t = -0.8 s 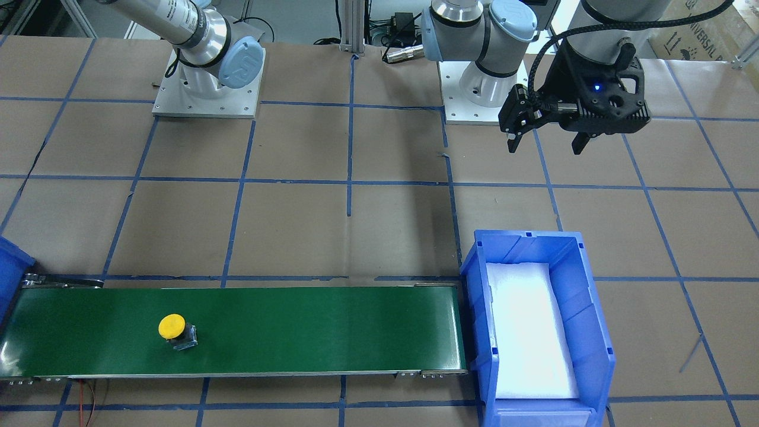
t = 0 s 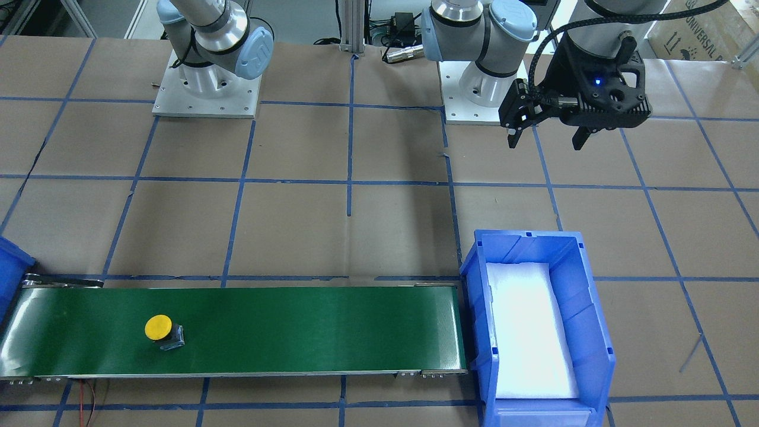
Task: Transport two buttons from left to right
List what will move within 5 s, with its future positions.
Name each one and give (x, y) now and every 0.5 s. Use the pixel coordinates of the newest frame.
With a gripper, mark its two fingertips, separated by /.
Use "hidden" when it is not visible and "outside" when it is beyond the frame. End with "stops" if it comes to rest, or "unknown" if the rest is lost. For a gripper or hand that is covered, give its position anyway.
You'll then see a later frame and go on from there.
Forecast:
yellow push button: (164, 332) (156, 332) (148, 332) (140, 332) (132, 332) (125, 332) (118, 333) (98, 328) (71, 320) hidden hidden
robot's right gripper: outside (29, 294)/(9, 347) (96, 305)/(81, 357) (116, 308)/(104, 360) (120, 310)/(109, 361) (123, 316)/(114, 366) (122, 320)/(115, 366) (121, 327)/(116, 359) (93, 323)/(88, 344) outside outside

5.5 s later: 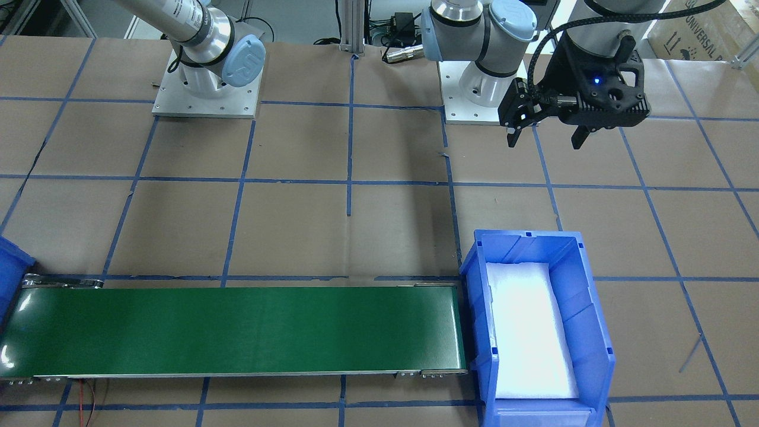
robot's right gripper: outside outside outside outside outside (23, 99)/outside (147, 120)/(86, 150) (220, 160)/(156, 173) (213, 166)/(148, 164) (203, 165)/(138, 162) (201, 165)/(136, 161)

